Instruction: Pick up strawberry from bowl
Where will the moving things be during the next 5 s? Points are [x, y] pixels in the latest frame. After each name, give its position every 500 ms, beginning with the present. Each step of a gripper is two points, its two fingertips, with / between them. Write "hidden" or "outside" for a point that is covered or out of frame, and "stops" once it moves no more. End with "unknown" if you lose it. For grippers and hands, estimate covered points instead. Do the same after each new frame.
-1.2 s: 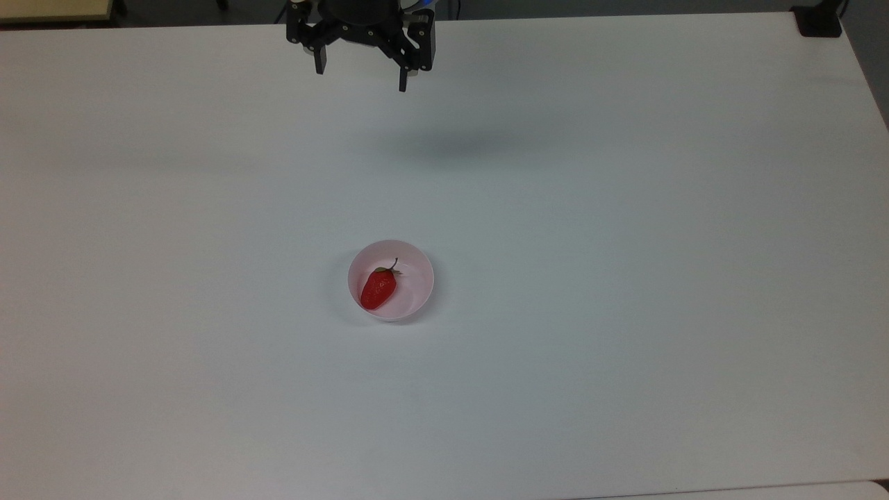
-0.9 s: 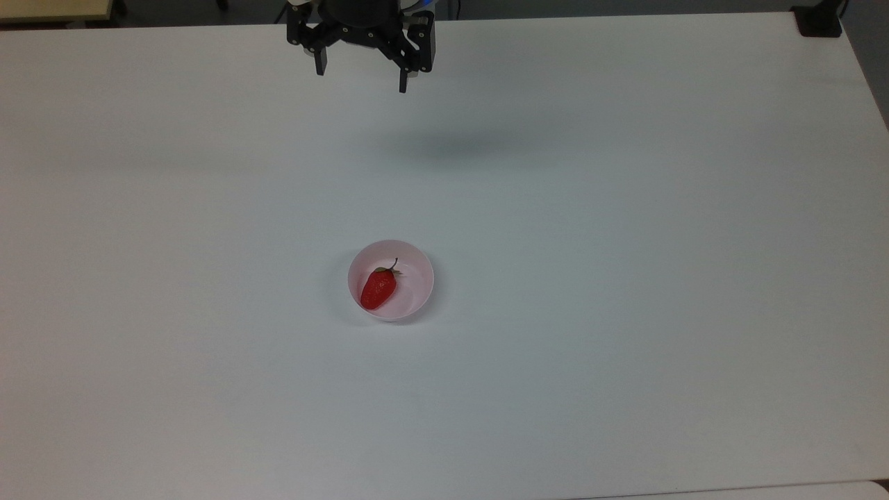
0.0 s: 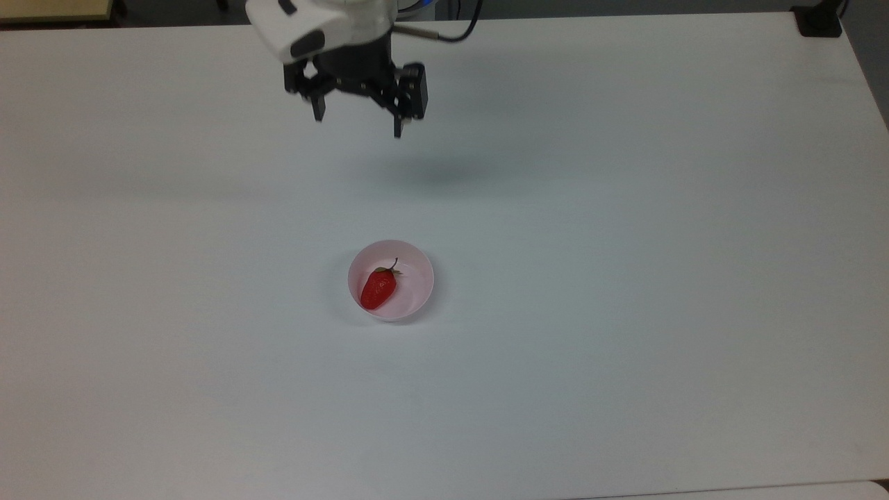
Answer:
red strawberry: [378, 287] [378, 287] [378, 287] [378, 287] [379, 289] [377, 284] [352, 268] [282, 258] [230, 263] stops
gripper: [324, 117]/[395, 131] [337, 205]/[402, 223] [349, 245]/[406, 264] [364, 265]/[406, 282] [368, 270]/[407, 288] [374, 285]/[400, 296] [359, 253]/[388, 261] [255, 253]/[285, 257] [214, 254]/[249, 259] [196, 225]/[262, 235] [307, 100]/[381, 117]

